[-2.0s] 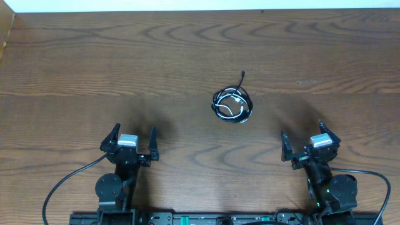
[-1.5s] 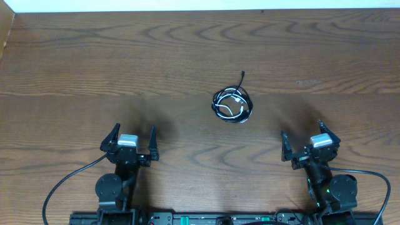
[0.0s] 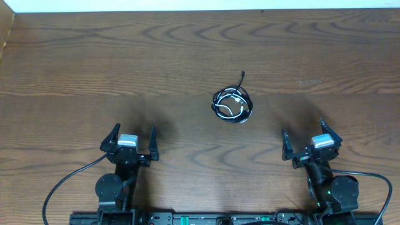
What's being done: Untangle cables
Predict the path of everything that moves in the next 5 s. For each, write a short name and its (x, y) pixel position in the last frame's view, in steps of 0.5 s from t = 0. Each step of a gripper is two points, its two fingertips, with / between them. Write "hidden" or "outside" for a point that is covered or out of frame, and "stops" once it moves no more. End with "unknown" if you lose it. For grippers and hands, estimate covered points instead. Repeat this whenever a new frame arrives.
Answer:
robot's left gripper: (120, 125)/(153, 129) (124, 124)/(156, 129) (126, 103)/(158, 110) (131, 102)/(163, 110) (138, 105)/(170, 110) (157, 115)/(175, 93) (162, 102)/(184, 83) (168, 98)/(189, 87) (199, 101)/(215, 93) (207, 110)/(220, 104) (216, 102)/(217, 102)
robot's right gripper: (283, 130)/(318, 121) (284, 129)/(319, 120) (287, 126)/(324, 117) (288, 104)/(325, 95) (271, 84)/(303, 80) (260, 76)/(283, 80) (258, 68)/(280, 74) (271, 58)/(297, 68) (278, 67)/(304, 79) (278, 71)/(304, 81) (277, 75)/(300, 81)

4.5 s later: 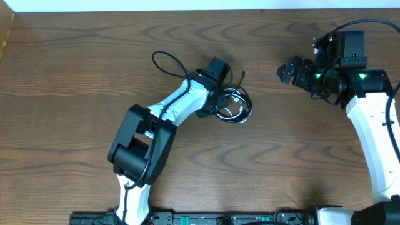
white cable: (232, 104) (229, 100) (234, 97) (237, 94) (238, 91) (244, 86) (249, 86) (251, 95) (253, 104) (255, 110) (256, 110)
black cable with slim plugs: (233, 103) (231, 98) (236, 96) (238, 93) (239, 90) (245, 85) (249, 82) (248, 88) (248, 94) (247, 98) (247, 98)
black cable with wide plug: (233, 104) (230, 101) (234, 98) (237, 96) (238, 93) (243, 88) (250, 87) (256, 94) (262, 102) (265, 106) (264, 106)
robot's left gripper: (207, 110)/(220, 104) (216, 102)/(217, 102) (229, 86)/(230, 86) (224, 81)/(225, 81) (226, 82)/(227, 82) (238, 80)/(239, 79) (246, 80)/(247, 79) (256, 78)/(256, 77) (213, 81)/(214, 80) (200, 90)/(201, 89) (191, 99)/(208, 95)
robot's right gripper: (278, 71)/(304, 81) (277, 75)/(300, 81) (264, 80)/(281, 80) (251, 96)/(265, 98) (248, 103)/(260, 106) (249, 96)/(260, 101) (244, 84)/(256, 88) (256, 95)/(268, 100) (284, 107)/(284, 107) (267, 105)/(267, 105) (269, 103)/(269, 103)

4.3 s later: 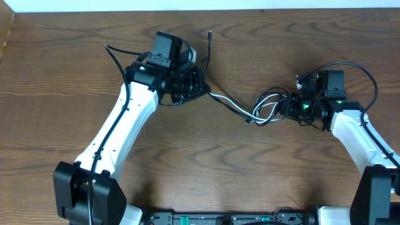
white cable: (254, 110) (256, 110) (257, 110) (258, 109) (261, 106) (261, 104) (262, 103) (261, 104) (258, 107) (269, 113) (283, 119)
black cable with slim plugs: (248, 97) (247, 98) (247, 98) (247, 99) (249, 97) (249, 96) (249, 96) (247, 95) (242, 92) (219, 87) (197, 94)
black cable with wide plug: (266, 106) (265, 106) (264, 106) (263, 106) (264, 103) (264, 102) (264, 102) (263, 101) (262, 100) (246, 99) (219, 107)
robot's left gripper: (207, 90)/(208, 89) (189, 96)/(201, 93) (223, 101)/(238, 101) (259, 109)/(269, 111) (265, 109)/(273, 112) (259, 104)/(268, 107) (265, 107)/(273, 110) (260, 106)/(261, 106) (226, 83)/(227, 83) (187, 74)/(188, 74) (183, 75)/(184, 75)
robot's right gripper: (275, 106)/(275, 106) (267, 101)/(267, 101) (268, 103)/(268, 103) (268, 102)/(268, 102) (267, 99)/(267, 99) (266, 98)/(266, 98) (265, 98)/(265, 98) (273, 103)/(273, 103) (287, 112)/(287, 112) (300, 114)/(309, 118) (274, 93)/(291, 98)

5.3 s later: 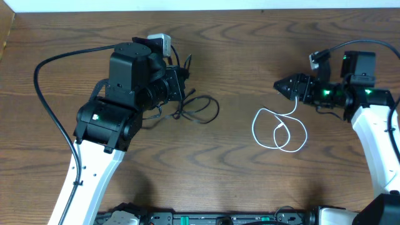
white cable: (281, 128) (281, 126) (280, 129) (276, 130) (302, 34) (393, 63) hidden hidden hidden hidden hidden
black cable with slim plugs: (182, 100) (191, 116) (196, 121) (199, 124) (199, 124) (199, 124) (199, 124) (199, 124) (199, 123) (198, 121) (199, 119)
black cable with wide plug: (195, 108) (208, 111) (207, 117) (206, 122) stops
robot's left gripper: (184, 71)/(185, 71) (204, 81)/(206, 81) (213, 99)/(219, 97) (216, 111)/(230, 107) (216, 111)/(230, 108) (218, 111)/(232, 109) (224, 110)/(239, 109) (224, 110)/(239, 109) (223, 105)/(236, 107) (226, 117)/(235, 119) (231, 118)/(233, 119)
robot's right gripper: (275, 85)/(291, 91) (288, 98)/(303, 105) (275, 121)/(289, 123) (275, 123)/(275, 123) (348, 6)/(348, 6) outside outside (374, 27)/(397, 47) (313, 39)/(332, 55) (303, 52)/(324, 65) (302, 56)/(324, 68)

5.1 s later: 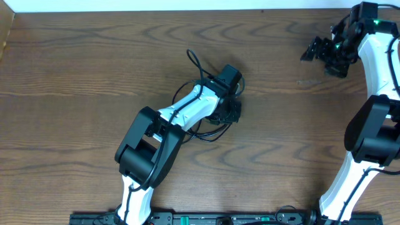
black cable with slim plugs: (199, 119) (208, 109) (202, 102) (195, 94) (197, 94) (193, 93) (189, 92) (187, 89) (185, 68) (204, 56) (208, 67)
black cable with wide plug: (206, 122) (208, 120) (199, 119) (190, 118) (194, 124) (192, 124) (190, 123) (192, 121) (239, 89) (257, 77) (258, 88)
robot's left gripper: (231, 121)/(232, 121) (234, 77)/(235, 77) (206, 41)/(208, 42) (191, 42)/(192, 42) (191, 41)/(192, 42) (177, 39)/(179, 39) (176, 39)/(177, 39) (175, 37)/(177, 37) (120, 36)/(122, 35) (99, 52)/(100, 51) (101, 58)/(103, 57)
robot's right gripper: (302, 59)/(323, 72) (272, 68)/(287, 75) (246, 76)/(261, 78) (227, 85)/(241, 82) (211, 96)/(220, 90) (203, 112)/(210, 105) (201, 124)/(205, 119) (198, 124)/(199, 123) (247, 95)/(247, 95) (271, 72)/(271, 72) (325, 67)/(325, 67)

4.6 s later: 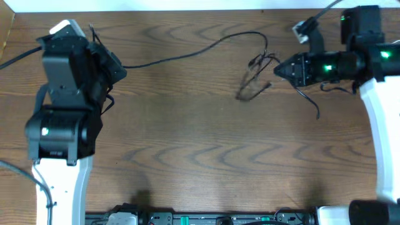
black cable with slim plugs: (209, 55) (207, 70) (205, 85) (203, 100) (203, 100) (206, 104) (206, 108) (213, 105) (216, 103) (211, 108) (214, 106)
black cable with wide plug: (259, 76) (257, 91) (255, 105) (253, 120) (248, 126) (247, 128) (247, 128) (248, 128) (245, 131) (236, 112) (256, 84)
robot's left gripper: (101, 54)/(103, 53) (101, 60)/(102, 59) (110, 83)/(111, 82) (117, 69)/(119, 68) (119, 70)/(120, 69) (125, 77)/(126, 77) (130, 85)/(131, 84) (151, 90)/(152, 90) (153, 91)/(154, 91) (151, 92)/(157, 90) (149, 92)/(157, 89)
robot's right gripper: (275, 70)/(275, 70) (329, 67)/(329, 67) (307, 69)/(325, 75) (274, 74)/(292, 76) (247, 101)/(262, 98) (249, 121)/(261, 121) (255, 138)/(270, 138) (258, 143)/(278, 146) (266, 140)/(266, 140) (251, 106)/(251, 106) (281, 63)/(281, 63)

